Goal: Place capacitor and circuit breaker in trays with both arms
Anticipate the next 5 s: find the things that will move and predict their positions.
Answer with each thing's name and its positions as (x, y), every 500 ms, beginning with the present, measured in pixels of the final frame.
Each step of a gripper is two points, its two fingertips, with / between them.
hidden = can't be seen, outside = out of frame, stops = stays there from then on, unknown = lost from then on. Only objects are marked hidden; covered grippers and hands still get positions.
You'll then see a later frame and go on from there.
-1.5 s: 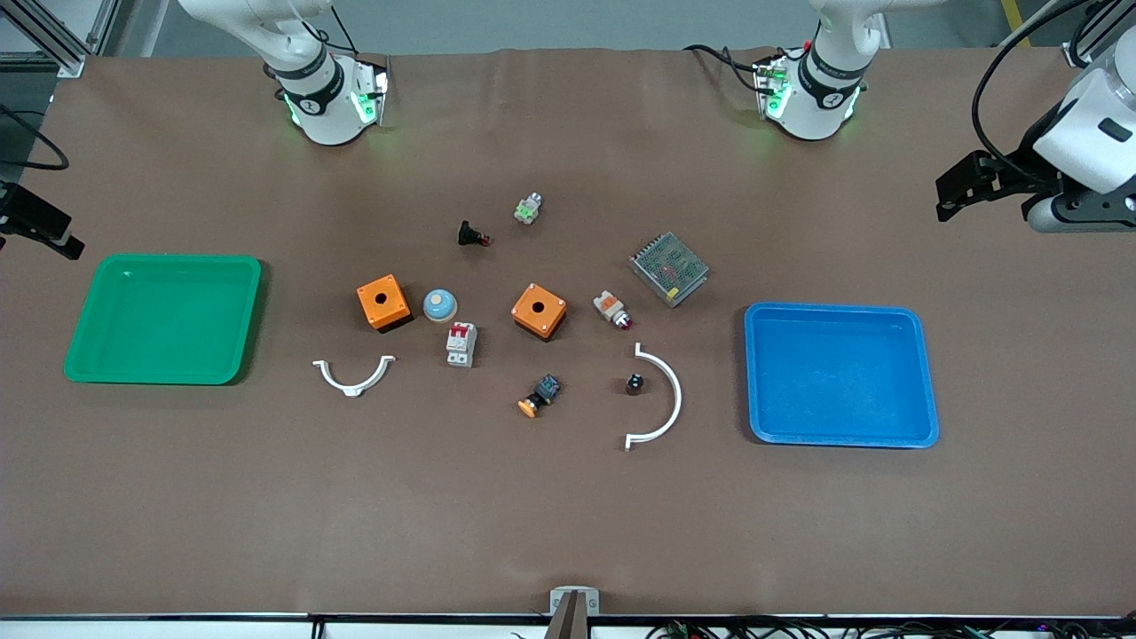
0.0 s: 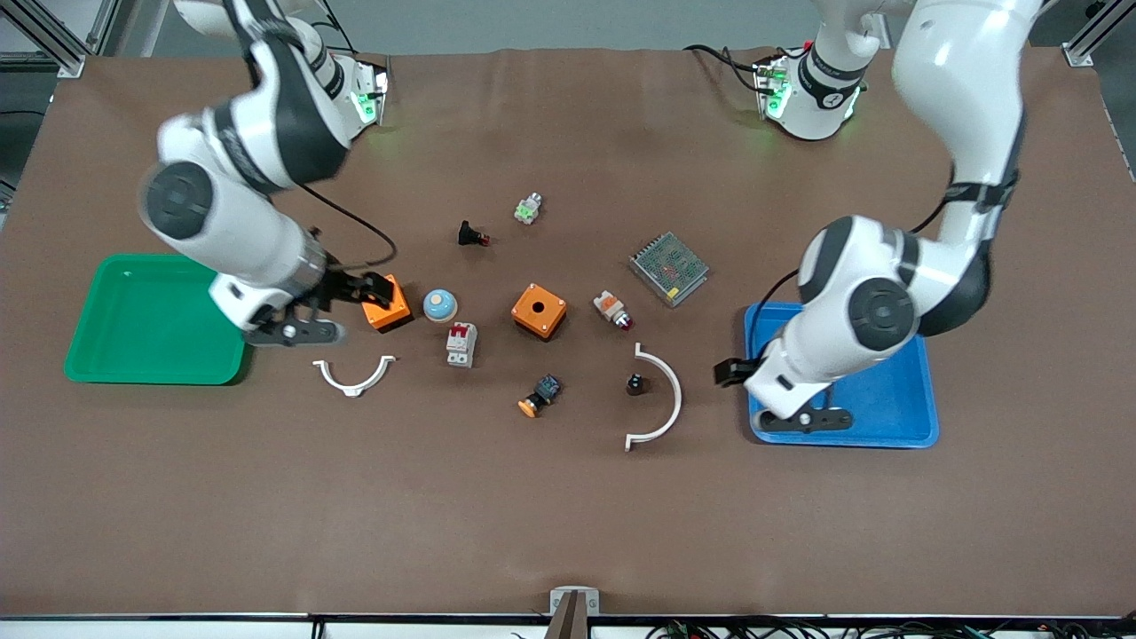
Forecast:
white and red circuit breaker: (461, 344) (461, 344) (461, 344) (461, 344) (461, 344) (438, 344) (284, 318) (153, 301) (134, 318) (149, 312) (159, 318)
small black capacitor: (634, 383) (634, 383) hidden hidden hidden hidden hidden hidden hidden (832, 378) (832, 378)
robot's left gripper: (727, 382)/(780, 381) (645, 401)/(685, 396) (623, 397)/(657, 390) (622, 394)/(652, 388) (619, 391)/(645, 386) (624, 393)/(641, 390) (707, 422)/(726, 417) (815, 406)/(833, 403) (821, 384)/(838, 382) (850, 397)/(901, 390) (942, 339)/(1011, 330)
robot's right gripper: (330, 305)/(385, 303) (396, 340)/(446, 340) (423, 345)/(470, 344) (439, 348)/(481, 347) (450, 349)/(470, 349) (431, 345)/(452, 346) (263, 323)/(287, 325) (123, 309)/(146, 310) (113, 325)/(134, 325) (130, 320)/(150, 319) (140, 324)/(160, 323)

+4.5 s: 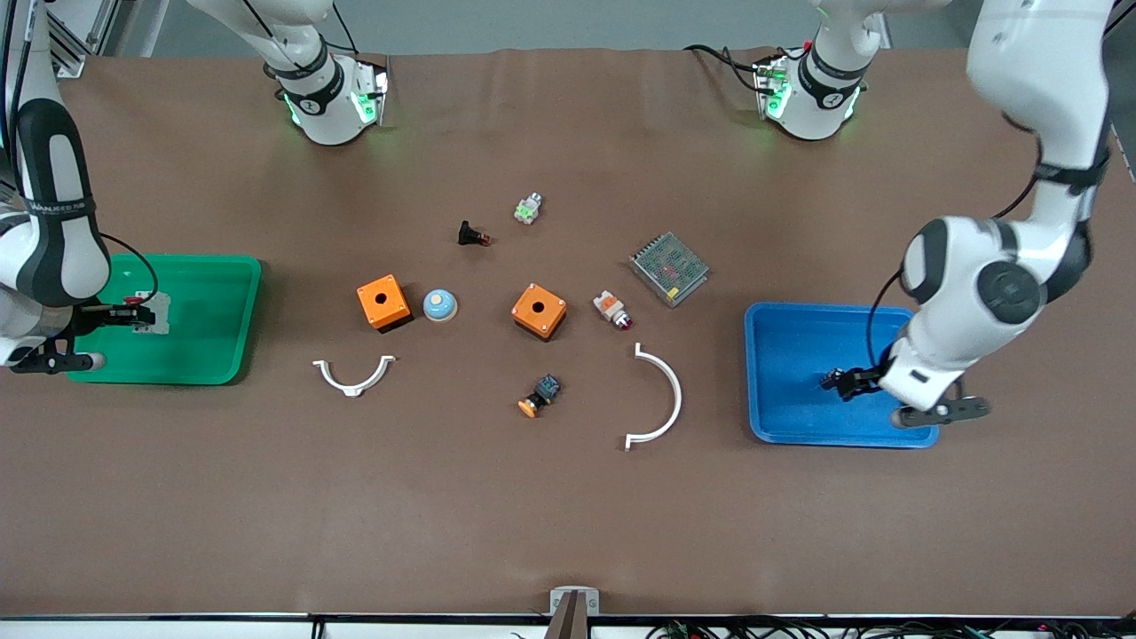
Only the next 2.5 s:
robot's left gripper: (850, 397)/(901, 390) (942, 339)/(1010, 331) (976, 251)/(1056, 249) (961, 199)/(1041, 200) (944, 194)/(1022, 198) (943, 198)/(1020, 201)
robot's right gripper: (130, 320)/(150, 319) (140, 324)/(160, 323) (112, 325)/(156, 324) (133, 304)/(184, 309) (87, 267)/(146, 271) outside/(69, 238)

